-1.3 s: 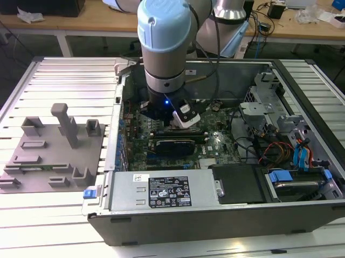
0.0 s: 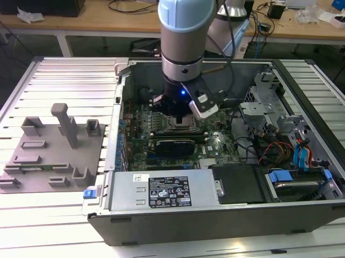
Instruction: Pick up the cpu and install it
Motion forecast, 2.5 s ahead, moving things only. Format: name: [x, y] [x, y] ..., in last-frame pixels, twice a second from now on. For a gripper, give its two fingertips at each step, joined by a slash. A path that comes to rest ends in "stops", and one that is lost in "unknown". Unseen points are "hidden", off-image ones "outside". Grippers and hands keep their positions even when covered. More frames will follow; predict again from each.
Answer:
gripper: [179, 121]/[179, 121] [184, 119]/[184, 119] [183, 115]/[183, 115] [184, 115]/[184, 115] stops

